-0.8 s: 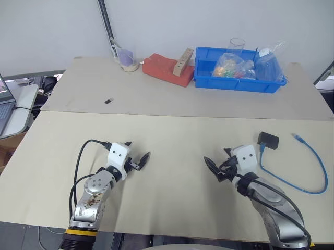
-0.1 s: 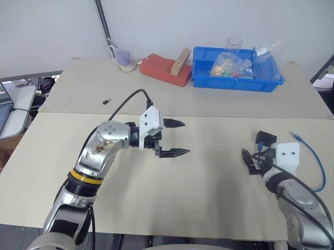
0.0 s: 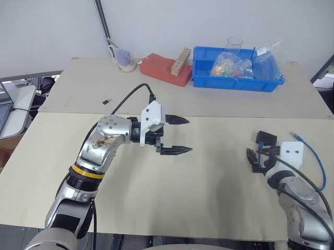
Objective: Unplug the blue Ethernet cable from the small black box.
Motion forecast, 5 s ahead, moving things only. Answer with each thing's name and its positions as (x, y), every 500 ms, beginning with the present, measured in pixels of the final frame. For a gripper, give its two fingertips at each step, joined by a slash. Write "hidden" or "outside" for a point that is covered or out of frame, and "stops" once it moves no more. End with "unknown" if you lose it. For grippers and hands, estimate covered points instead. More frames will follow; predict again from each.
small black box: (266, 139) (244, 133) (223, 127) (201, 127) (186, 124) (180, 126) (181, 131) (181, 134) (181, 135) stops
blue Ethernet cable: (296, 168) (289, 161) (282, 155) (269, 146) (255, 139) (247, 137) (246, 141) (245, 142) (245, 143) (245, 145) (246, 147)
left gripper: (190, 122)/(193, 149) (182, 115)/(187, 136) (174, 108)/(182, 124) (174, 106)/(181, 117) (180, 114)/(184, 124) (182, 121)/(185, 130) (182, 126)/(185, 136) (182, 129)/(184, 139) (183, 130)/(185, 139) stops
right gripper: (247, 148)/(265, 146) (237, 143)/(248, 140) (226, 138)/(231, 134) (211, 134)/(213, 130) (199, 130)/(200, 124) (192, 138)/(193, 122) (191, 145)/(194, 126) (190, 143)/(193, 130) (189, 146)/(192, 134) (190, 146)/(192, 137) (190, 145)/(192, 140)

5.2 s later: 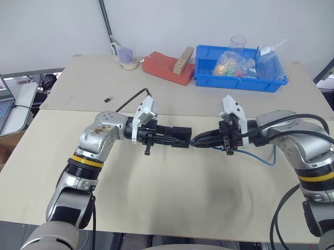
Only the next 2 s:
small black box: (182, 137) (175, 137) (165, 129) (161, 119) (161, 122)
blue Ethernet cable: (246, 147) (257, 150) (263, 154) stops
left gripper: (183, 133)/(185, 142) (177, 133)/(179, 141) (168, 126)/(171, 133) (163, 116)/(168, 122) (158, 117)/(168, 127)
right gripper: (190, 144)/(192, 140) (202, 151)/(204, 145) (203, 155)/(207, 146) (186, 139)/(199, 119) (190, 132)/(206, 116)

